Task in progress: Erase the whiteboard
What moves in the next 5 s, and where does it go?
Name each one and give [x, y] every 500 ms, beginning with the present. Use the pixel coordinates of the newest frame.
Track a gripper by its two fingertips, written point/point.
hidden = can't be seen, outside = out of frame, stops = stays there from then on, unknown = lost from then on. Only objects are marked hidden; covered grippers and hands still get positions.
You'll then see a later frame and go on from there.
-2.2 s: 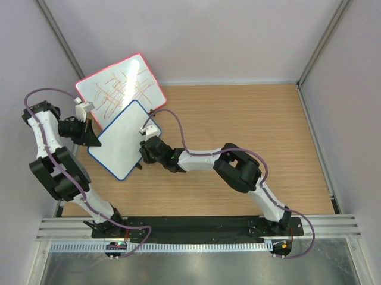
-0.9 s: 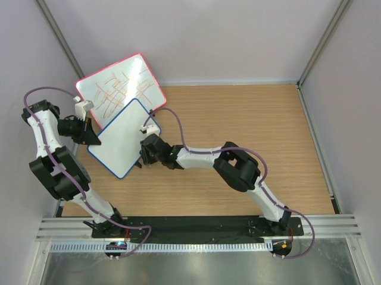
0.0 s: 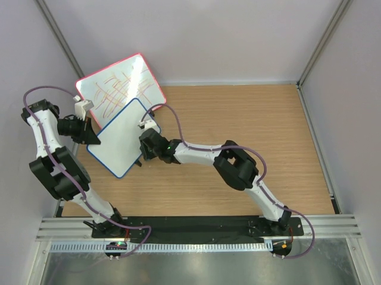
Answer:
blue-framed whiteboard: [125, 138] [124, 137] [124, 137] [123, 137] [123, 137] [123, 137] [123, 136] [124, 134] [127, 132] [133, 126] [132, 127]
small blue eraser: hidden [151, 149] [149, 151] [149, 151] [152, 147] [149, 151] [150, 151] [168, 137] [198, 118] [227, 135] [236, 140]
robot's left gripper: [99, 141]/[100, 142] [100, 141]/[100, 141] [100, 140]/[100, 141] [98, 139]/[99, 139] [97, 140]/[98, 140] [97, 140]/[98, 140] [98, 140]/[98, 140] [99, 138]/[99, 138] [104, 136]/[104, 136] [111, 129]/[111, 129] [108, 130]/[111, 131]
robot's right gripper: [143, 152]/[148, 151] [148, 147]/[152, 146] [147, 131]/[152, 130] [146, 150]/[150, 149] [151, 144]/[155, 143] [145, 151]/[149, 149] [150, 147]/[154, 145] [157, 140]/[161, 139] [203, 119]/[207, 119] [225, 133]/[229, 133] [235, 140]/[239, 139]

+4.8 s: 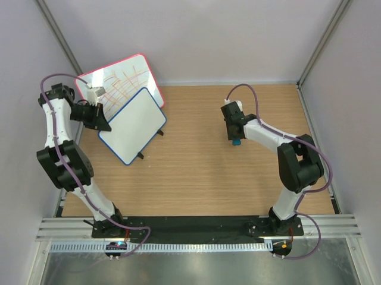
blue-framed whiteboard: [133, 126] [132, 128] [132, 129] [132, 129] [132, 129] [132, 129] [126, 128] [117, 139] [115, 142] stops
small blue eraser: [236, 138] [238, 141] [242, 142] [249, 143] [240, 145] [240, 145] hidden [240, 145] hidden hidden [240, 145]
robot's left gripper: [111, 129]/[112, 129] [106, 130]/[110, 131] [99, 126]/[114, 130] [90, 127]/[109, 131] [94, 128]/[113, 131] [95, 128]/[114, 131] [96, 128]/[114, 131] [99, 128]/[117, 132] [114, 135]/[131, 140] [130, 160]/[144, 171] [126, 166]/[142, 179]
robot's right gripper: [233, 137]/[238, 136] [235, 141]/[239, 140] [241, 141]/[246, 140] [242, 141]/[260, 140] [178, 138]/[190, 130] [161, 135]/[167, 131] [157, 140]/[159, 138] [150, 151]/[152, 148] [148, 162]/[159, 149] [207, 151]/[225, 146] [247, 151]/[267, 157]

